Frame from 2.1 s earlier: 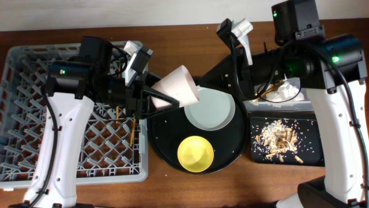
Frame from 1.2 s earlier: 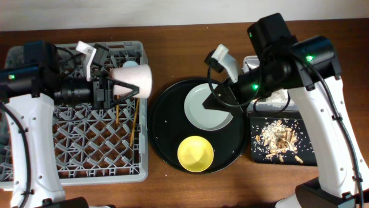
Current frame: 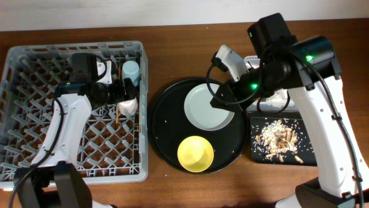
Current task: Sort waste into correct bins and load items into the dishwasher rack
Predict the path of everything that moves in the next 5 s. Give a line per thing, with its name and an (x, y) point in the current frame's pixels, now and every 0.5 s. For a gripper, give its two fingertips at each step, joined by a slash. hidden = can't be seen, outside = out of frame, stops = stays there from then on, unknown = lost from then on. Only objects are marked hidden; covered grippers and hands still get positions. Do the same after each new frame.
yellow bowl: (195, 154) (195, 154) (195, 154) (195, 154) (195, 154) (192, 141) (173, 126) (141, 134) (116, 141) stops
robot's left gripper: (111, 97)/(136, 91) (79, 120)/(113, 111) (66, 130)/(101, 116) (129, 126)/(156, 128) (209, 164)/(215, 167) (208, 163)/(208, 164) (162, 108)/(162, 108) (128, 120)/(128, 120) (91, 129)/(97, 115) (109, 142)/(110, 141) (135, 121)/(139, 120)
robot's right gripper: (211, 105)/(217, 101) (173, 139)/(188, 129) (167, 166)/(187, 155) (241, 86)/(273, 93) (273, 83)/(302, 98) stops

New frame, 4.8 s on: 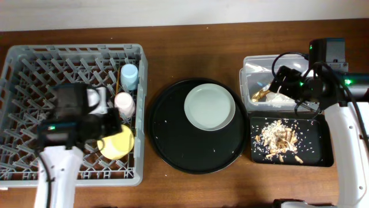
light grey plate: (209, 106) (209, 106) (209, 106) (209, 106) (192, 91) hidden hidden hidden (96, 76) stops
robot's left gripper: (118, 121)/(118, 121) (138, 120)/(140, 120) (131, 107)/(152, 106) (181, 107)/(201, 109) (125, 59)/(125, 59) (73, 64)/(75, 64) (67, 40)/(102, 35) (79, 67)/(112, 62) (79, 67)/(112, 62) (79, 67)/(112, 62) (84, 131)/(119, 130)
robot's right gripper: (274, 84)/(303, 98) (274, 84)/(303, 98) (274, 84)/(303, 98) (274, 84)/(303, 98) (274, 84)/(303, 98) (274, 84)/(303, 98) (274, 84)/(303, 98) (313, 106)/(355, 112) (254, 125)/(281, 123) stops

